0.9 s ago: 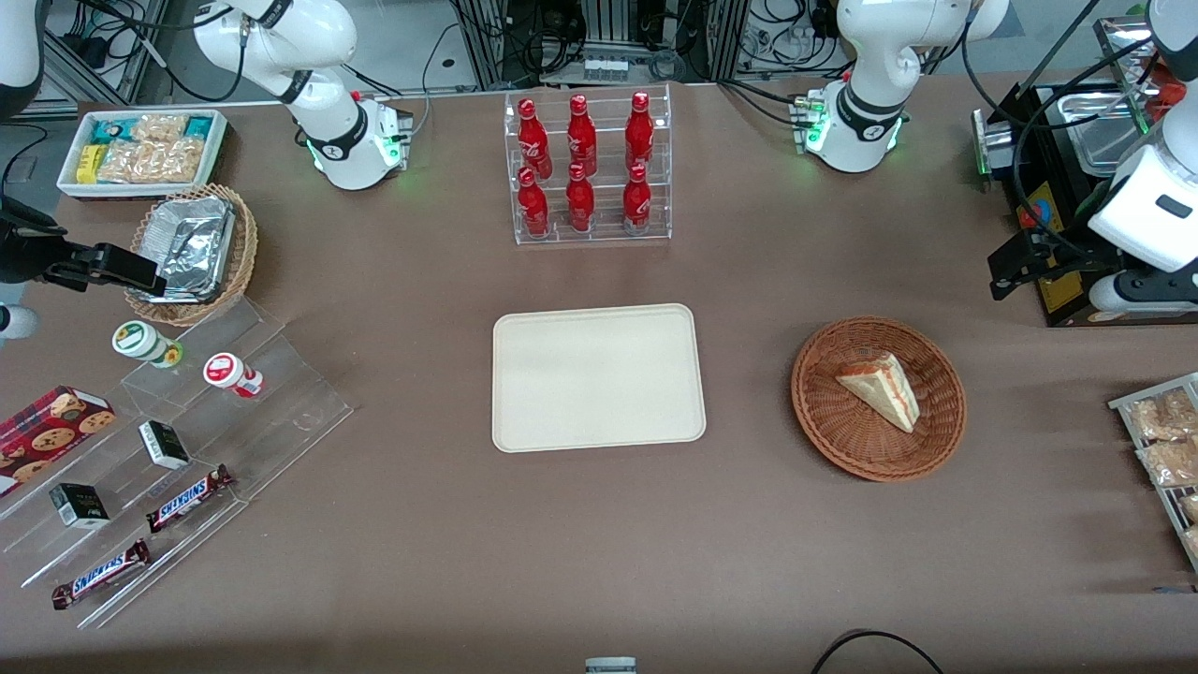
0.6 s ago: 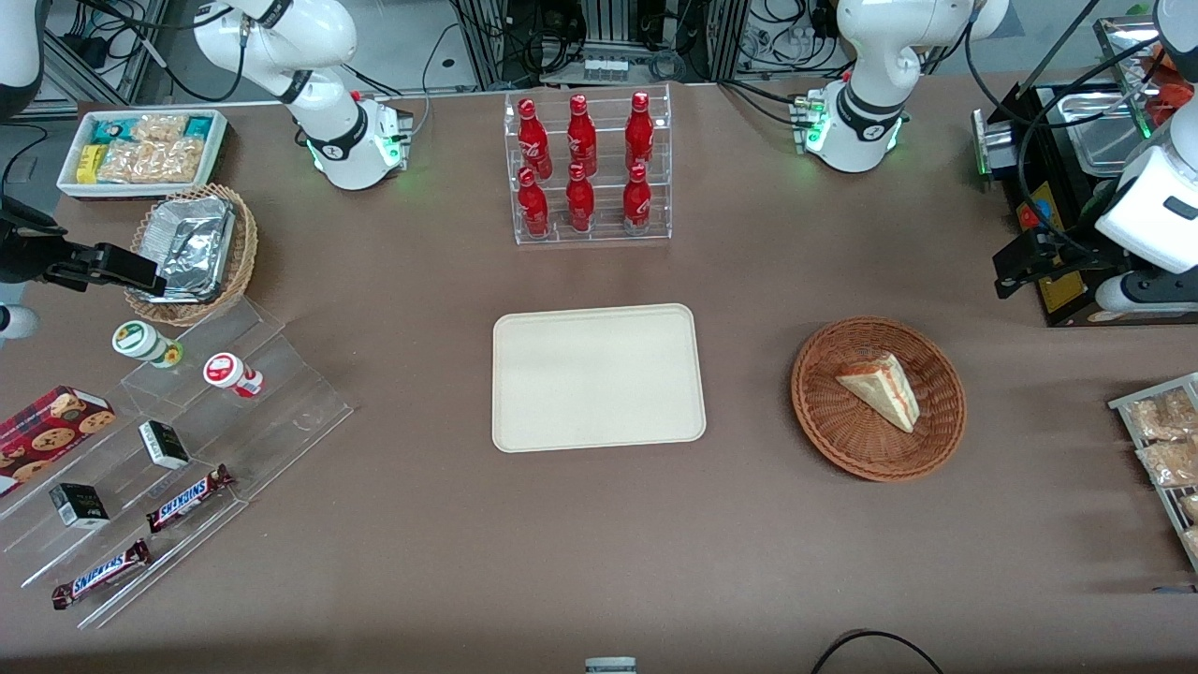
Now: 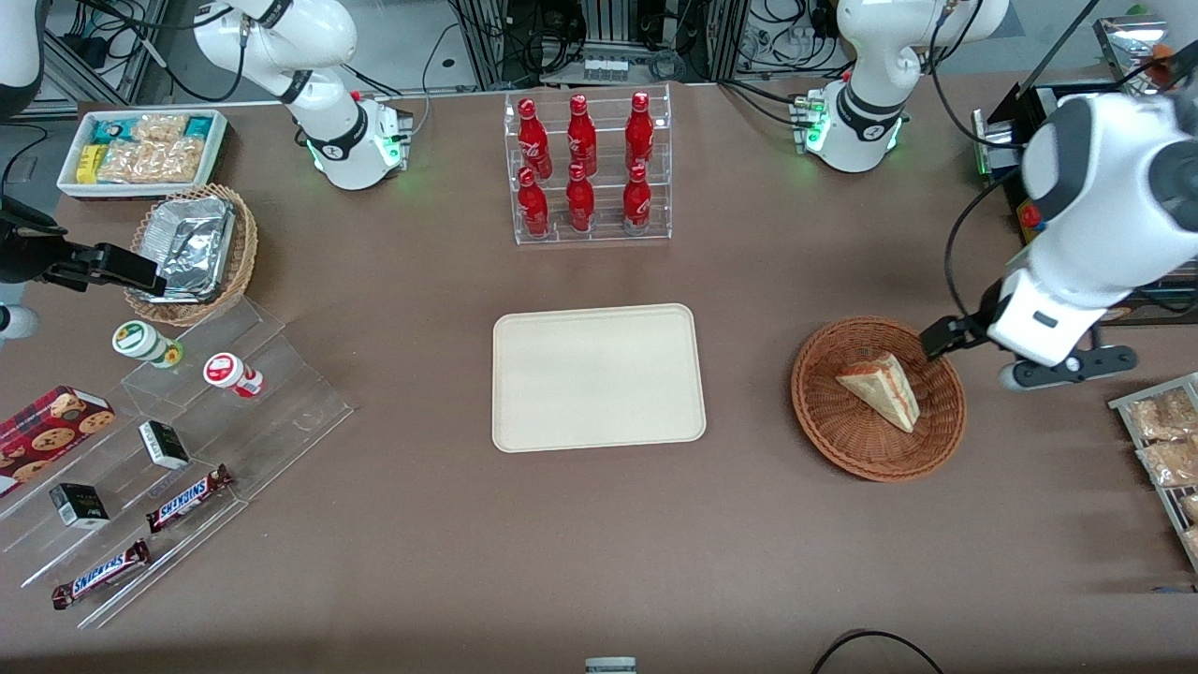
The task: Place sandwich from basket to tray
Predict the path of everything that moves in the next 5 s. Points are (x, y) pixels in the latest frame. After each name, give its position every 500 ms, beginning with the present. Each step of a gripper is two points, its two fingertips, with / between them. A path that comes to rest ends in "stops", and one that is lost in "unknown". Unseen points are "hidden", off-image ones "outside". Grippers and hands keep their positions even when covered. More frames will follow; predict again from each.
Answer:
triangular sandwich: (884, 389) (884, 390) (884, 393) (885, 395) (886, 397) (878, 383) (782, 372) (680, 369) (647, 370) (613, 372) (601, 373)
gripper: (932, 354)/(997, 343) (893, 375)/(935, 348) (874, 371)/(912, 344) (863, 382)/(897, 355) (875, 385)/(886, 375) (877, 367)/(885, 361) (773, 343)/(782, 340) (667, 334)/(676, 332) (606, 340)/(615, 339) (599, 348)/(607, 347) (590, 348)/(609, 347)

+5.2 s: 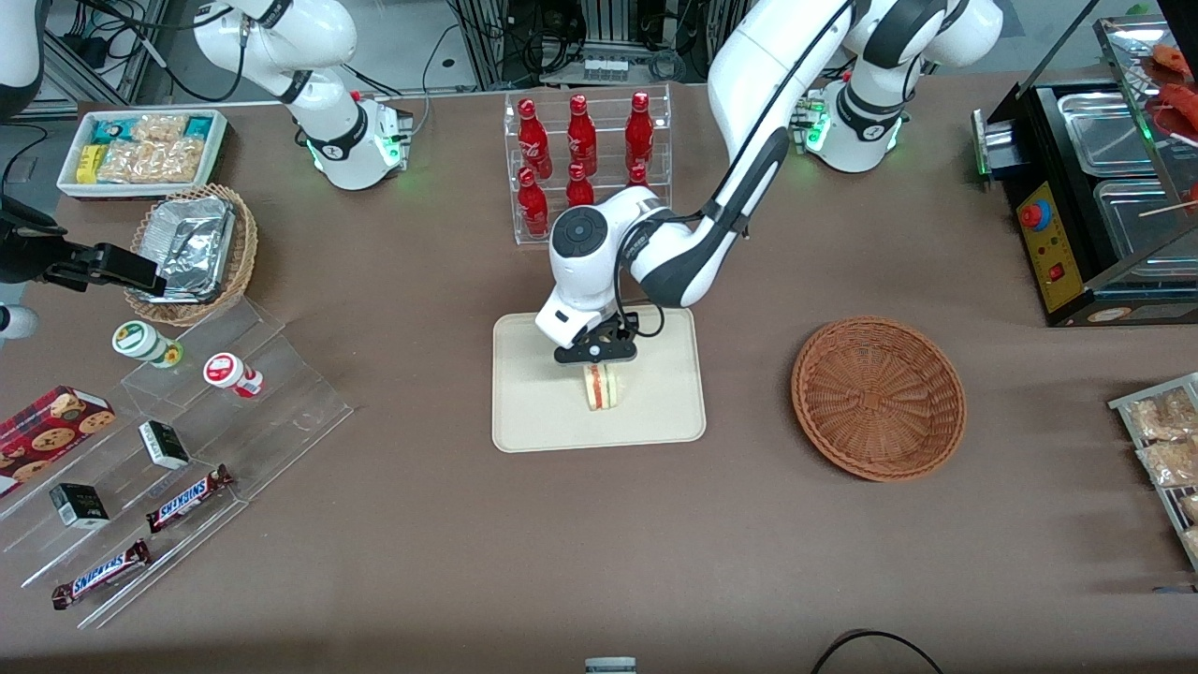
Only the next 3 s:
gripper: (583, 350)/(615, 347) (619, 359)/(676, 343) (749, 339)/(814, 314) (900, 298)/(977, 284) (1032, 239)/(1113, 236) (1021, 236)/(1105, 238) (1016, 268)/(1099, 269)

